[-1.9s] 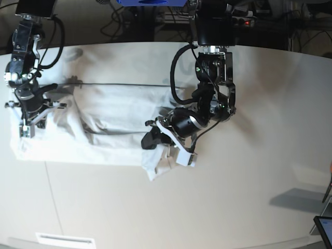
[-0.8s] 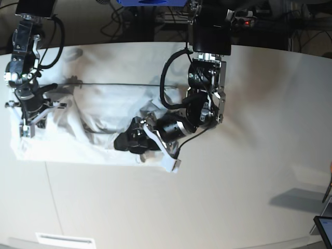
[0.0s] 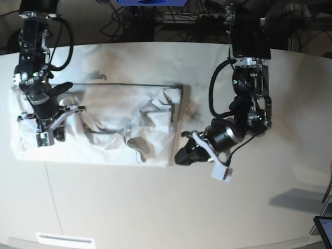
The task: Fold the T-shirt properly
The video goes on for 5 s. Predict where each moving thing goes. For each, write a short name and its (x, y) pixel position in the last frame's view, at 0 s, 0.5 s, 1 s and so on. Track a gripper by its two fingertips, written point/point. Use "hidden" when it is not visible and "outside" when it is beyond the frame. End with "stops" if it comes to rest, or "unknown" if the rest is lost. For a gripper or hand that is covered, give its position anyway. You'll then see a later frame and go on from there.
robot's left gripper: (174, 160)/(173, 160) (245, 135)/(245, 135) (249, 125)/(249, 125) (252, 118)/(252, 118) (261, 112)/(261, 112) (258, 110)/(258, 110) (256, 105)/(255, 105) stops
robot's right gripper: (65, 138)/(65, 138) (120, 139)/(119, 139) (172, 137)/(172, 137) (186, 140)/(185, 141) (217, 106)/(197, 111) (194, 112)/(175, 117) (198, 113)/(178, 118) (192, 126)/(191, 126) (165, 124)/(164, 124) (148, 114)/(147, 114) (134, 109)/(133, 109)

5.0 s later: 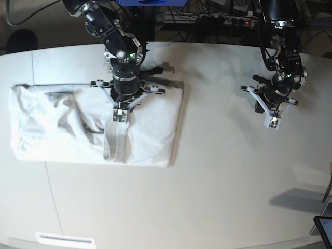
white T-shirt: (95, 125) (96, 123) (97, 123) (97, 123) (97, 123) (99, 123) (110, 123) (119, 123) stops
robot's left gripper: (256, 107)/(256, 107) (254, 107)/(254, 107) (254, 107)/(254, 107) (248, 121)/(248, 121) (210, 133)/(210, 133) (158, 134)/(158, 134) (159, 122)/(159, 122) (185, 127)/(185, 127) (251, 135)/(233, 130) (241, 125)/(225, 120) (223, 123)/(223, 123)
robot's right gripper: (134, 109)/(133, 109) (135, 151)/(133, 151) (103, 154)/(102, 154) (79, 174)/(78, 174) (53, 146)/(52, 146) (18, 132)/(17, 132) (6, 125)/(4, 125) (20, 120)/(10, 118) (23, 117)/(14, 115) (24, 117)/(9, 113) (24, 113)/(16, 106)

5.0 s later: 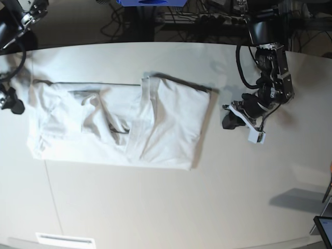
white T-shirt: (119, 123) (119, 123) (119, 123) (119, 123) (118, 123) (118, 122) (110, 121) (106, 125) (112, 125) (120, 127) (121, 127)
robot's left gripper: (223, 123)/(223, 123) (210, 123)/(210, 123) (209, 115)/(209, 115) (201, 110)/(201, 110) (195, 110)/(195, 110) (194, 110)/(194, 110) (200, 116)/(200, 116) (171, 121)/(171, 121) (163, 122)/(163, 122) stops
robot's right gripper: (24, 113)/(16, 106) (32, 117)/(23, 111) (39, 121)/(30, 116) (42, 121)/(34, 115) (55, 122)/(46, 117) (63, 118)/(60, 117) (52, 123)/(51, 122) (56, 136)/(55, 135) (72, 141)/(71, 141) (101, 139)/(99, 138) (118, 132)/(116, 132)

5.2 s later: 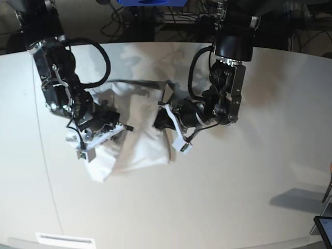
robot's left gripper: (154, 119)/(154, 119) (156, 120)/(156, 120) (156, 120)/(156, 120) (156, 120)/(156, 120) (157, 120)/(157, 120) (158, 122)/(158, 122) (169, 131)/(169, 131) (209, 124)/(209, 124) (223, 118)/(223, 118) stops
robot's right gripper: (123, 133)/(121, 132) (126, 129)/(124, 128) (137, 132)/(134, 132) (137, 132)/(134, 133) (155, 123)/(148, 125) (159, 123)/(143, 129) (169, 126)/(151, 134) (163, 132)/(143, 138) (147, 144)/(137, 146) (119, 151)/(116, 151) (142, 153)/(139, 153)

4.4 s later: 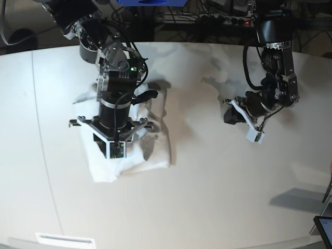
robot's left gripper: (224, 117)/(224, 117) (224, 119)/(224, 119) (225, 116)/(224, 116) (225, 116)/(225, 116) (224, 117)/(224, 117) (225, 117)/(225, 117) (225, 117)/(225, 117) (225, 116)/(225, 116) (225, 116)/(225, 116) (225, 116)/(225, 116) (221, 107)/(221, 107)
robot's right gripper: (116, 153)/(112, 153) (138, 149)/(135, 150) (148, 155)/(145, 156) (154, 150)/(151, 151) (123, 131)/(120, 131) (139, 105)/(136, 105) (157, 94)/(154, 95) (156, 139)/(153, 140) (163, 160)/(160, 161) (164, 146)/(162, 147) (118, 168)/(115, 168)

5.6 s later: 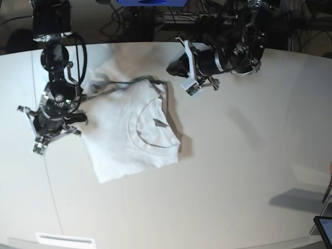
white T-shirt: (128, 129) (128, 129) (122, 142) (123, 152) (124, 155) (125, 157) (126, 159) (125, 159) (122, 158) (117, 158) (121, 158)
robot's left gripper: (170, 65)/(170, 65) (157, 72)/(157, 72) (153, 100)/(153, 100) (159, 120)/(159, 120) (168, 143)/(168, 143) (170, 157)/(170, 157) (193, 145)/(192, 145) (175, 136)/(175, 136) (168, 160)/(168, 160) (158, 158)/(158, 158) (183, 145)/(183, 145)
robot's right gripper: (48, 137)/(46, 136) (41, 126)/(38, 125) (63, 117)/(61, 117) (102, 118)/(100, 119) (118, 102)/(116, 103) (64, 154)/(62, 154) (63, 175)/(60, 175) (60, 176)/(57, 177) (65, 158)/(63, 159) (66, 156)/(64, 156) (54, 171)/(51, 172)

